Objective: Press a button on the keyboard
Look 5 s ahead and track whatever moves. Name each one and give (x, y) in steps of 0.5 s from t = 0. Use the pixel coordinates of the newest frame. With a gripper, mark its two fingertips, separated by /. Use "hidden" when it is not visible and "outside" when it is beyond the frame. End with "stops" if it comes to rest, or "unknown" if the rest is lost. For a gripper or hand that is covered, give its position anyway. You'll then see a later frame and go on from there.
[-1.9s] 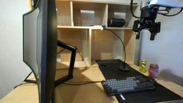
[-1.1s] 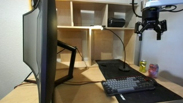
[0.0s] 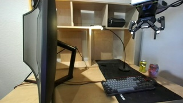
gripper: (153, 39)/(134, 39) (147, 38)/(130, 37) (147, 38)/(130, 37) (162, 49)/(145, 47) outside/(167, 57) (175, 71)/(158, 68) (169, 79)/(155, 76) (168, 79)/(155, 76) (164, 78)/(153, 76) (164, 78)/(153, 76) (168, 83)/(154, 82)

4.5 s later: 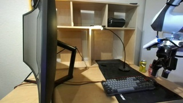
gripper: (164, 78)/(153, 76) (168, 83)/(154, 82) (167, 83)/(154, 82) (161, 82)/(152, 80) (160, 82)/(153, 81) (158, 82)/(153, 80) (158, 82)/(153, 80) (159, 84)/(153, 82) (144, 75)/(141, 74) (139, 73)/(138, 72) (125, 69)/(129, 71)

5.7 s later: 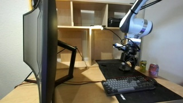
gripper: (124, 69)/(131, 71) (128, 71)/(136, 74) (138, 77)/(149, 79) (138, 78)/(151, 81) (141, 79)/(155, 81) (150, 82)/(167, 86) (160, 86)/(180, 90) (157, 84)/(175, 88) (155, 83)/(172, 87) (152, 83)/(170, 88) (153, 83)/(171, 88)

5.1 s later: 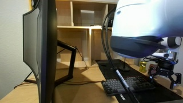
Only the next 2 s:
gripper: (153, 83)/(171, 88) (154, 85)/(172, 90) (158, 92)/(177, 99) (154, 85)/(171, 93) (155, 87)/(171, 94)

